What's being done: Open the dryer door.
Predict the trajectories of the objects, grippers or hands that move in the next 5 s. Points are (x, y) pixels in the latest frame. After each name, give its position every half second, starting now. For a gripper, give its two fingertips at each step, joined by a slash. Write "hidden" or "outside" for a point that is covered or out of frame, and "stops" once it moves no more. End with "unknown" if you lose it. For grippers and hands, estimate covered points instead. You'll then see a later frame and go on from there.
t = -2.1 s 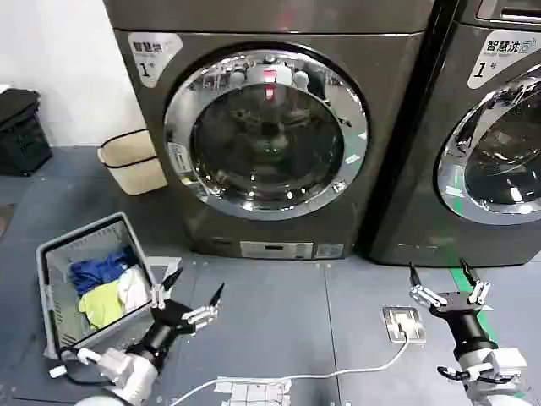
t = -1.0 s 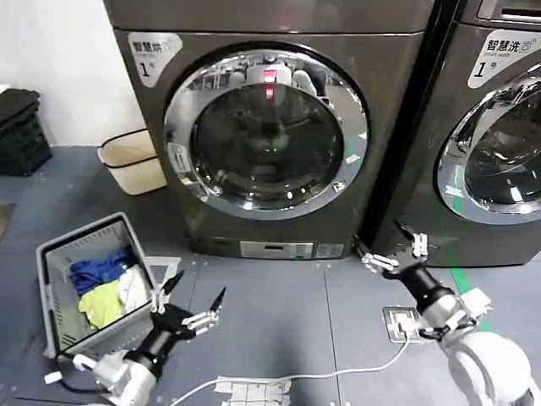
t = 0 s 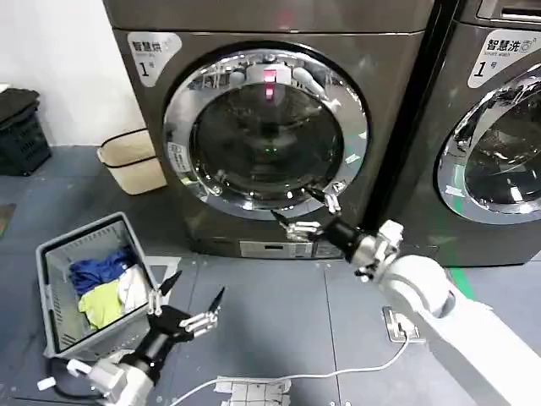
round chrome and glass dryer door: (266, 134) (266, 134) (266, 134) (266, 134) (266, 134) (266, 134) (266, 134) (266, 134) (264, 135) (262, 139) (260, 145)
left gripper: (182, 271)/(225, 287) (181, 271)/(224, 287) (180, 271)/(224, 287) (179, 270)/(223, 287) (180, 269)/(224, 286) (181, 269)/(224, 286) (180, 270)/(224, 287) (180, 270)/(224, 287) (180, 269)/(224, 286) (167, 266)/(212, 281) (146, 262)/(192, 274)
right gripper: (270, 211)/(304, 188) (235, 201)/(268, 175) (212, 193)/(245, 167) (191, 184)/(225, 159) (177, 178)/(210, 154) (174, 175)/(205, 152) (172, 175)/(202, 151) (171, 174)/(199, 150) (162, 175)/(190, 151) (156, 188)/(184, 161) (154, 206)/(182, 176)

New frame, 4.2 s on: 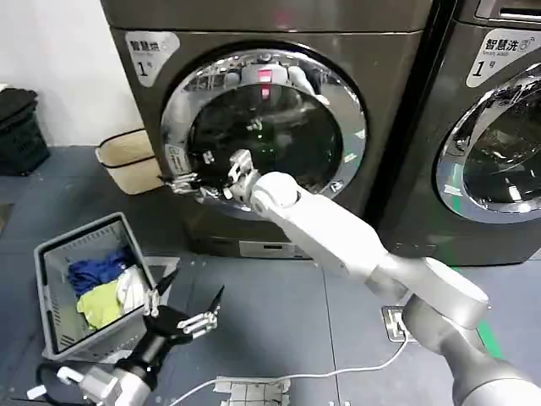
round chrome and glass dryer door: (263, 135) (261, 141) (260, 147) (258, 154) (253, 165) (256, 175) (268, 189) (287, 197) (292, 200) (320, 214) (340, 222)
left gripper: (180, 268)/(224, 285) (159, 264)/(204, 278) (138, 260)/(184, 272) (110, 252)/(157, 262) (80, 231)/(129, 238) (110, 201)/(151, 217) (159, 189)/(193, 230) (182, 204)/(216, 245) (211, 211)/(238, 260) (248, 212)/(275, 254) (278, 214)/(303, 257)
right gripper: (157, 177)/(185, 152) (155, 195)/(183, 167) (153, 214)/(182, 182) (150, 233)/(180, 197) (156, 262)/(184, 217) (170, 293)/(192, 237) (201, 327)/(211, 260) (248, 350)/(250, 283) (303, 308)/(312, 257) (370, 285)/(390, 241) outside

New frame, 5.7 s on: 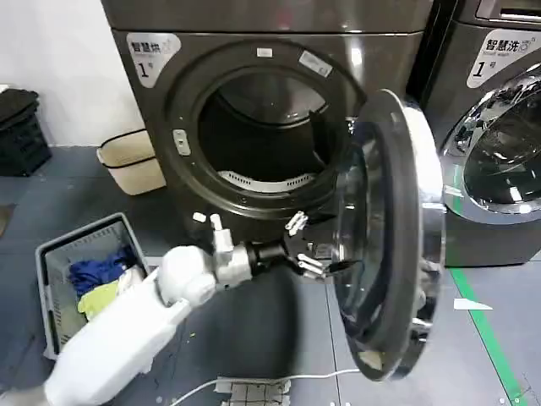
round chrome and glass dryer door: (390, 233) (431, 234) (441, 223) (451, 211) (461, 200) (461, 190) stops
left gripper: (337, 216)/(361, 261) (373, 213)/(395, 260) (391, 204)/(414, 248) (409, 196)/(434, 237) (427, 187)/(453, 226) (424, 179)/(455, 213) (413, 199)/(444, 237) (335, 210)/(363, 250) (238, 220)/(268, 251) (171, 231)/(195, 249) (145, 245)/(149, 266)

